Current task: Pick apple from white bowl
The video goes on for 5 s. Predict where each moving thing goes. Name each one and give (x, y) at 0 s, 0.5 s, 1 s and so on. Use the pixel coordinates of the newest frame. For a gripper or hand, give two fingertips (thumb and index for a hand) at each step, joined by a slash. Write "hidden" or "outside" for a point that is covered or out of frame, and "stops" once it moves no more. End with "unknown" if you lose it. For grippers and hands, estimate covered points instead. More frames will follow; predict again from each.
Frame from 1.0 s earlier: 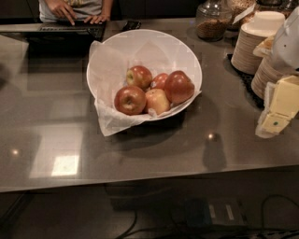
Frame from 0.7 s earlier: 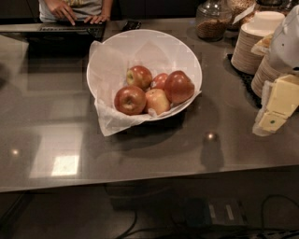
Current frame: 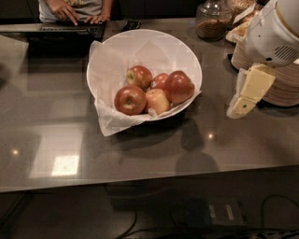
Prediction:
robot gripper: (230, 115)/(227, 38) (222, 113)/(219, 38) (215, 113)/(214, 38) (203, 114)/(204, 41) (193, 111)/(195, 49) (186, 104)/(188, 56) (181, 98)/(183, 61) (177, 100)/(179, 61) (175, 101)/(177, 63) (174, 103)/(176, 66) (171, 105)/(172, 70)
hand on the left: (78, 19)/(76, 25) (78, 19)/(76, 25) (78, 20)/(76, 25) (78, 18)/(76, 22) (77, 16)/(75, 21) (75, 17)/(74, 21) (75, 17)/(74, 21) (78, 19)/(77, 24) (78, 19)/(77, 25) (77, 19)/(76, 24) (55, 8)/(53, 14)
hand on the right: (91, 18)/(85, 22) (91, 18)/(85, 22) (91, 18)/(85, 22) (91, 18)/(85, 22) (91, 18)/(85, 22) (91, 18)/(85, 22) (91, 18)/(85, 22) (91, 18)/(85, 22) (91, 18)/(85, 22) (91, 16)/(85, 20) (120, 27)/(133, 27)

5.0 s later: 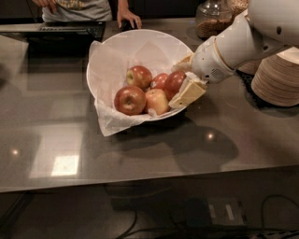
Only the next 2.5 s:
large red apple: (178, 87) (178, 87) (178, 86) (181, 79) (183, 72) (185, 67)
robot gripper: (171, 105)/(172, 70) (169, 105)/(171, 73) (169, 102)/(172, 74) (172, 96)/(174, 67) (174, 91)/(175, 60) (176, 87)/(177, 56)
hand on the left: (55, 8)/(53, 14) (50, 19)/(47, 21) (48, 17)/(46, 21) (51, 12)/(49, 17) (54, 7)/(52, 13) (56, 4)/(54, 10)

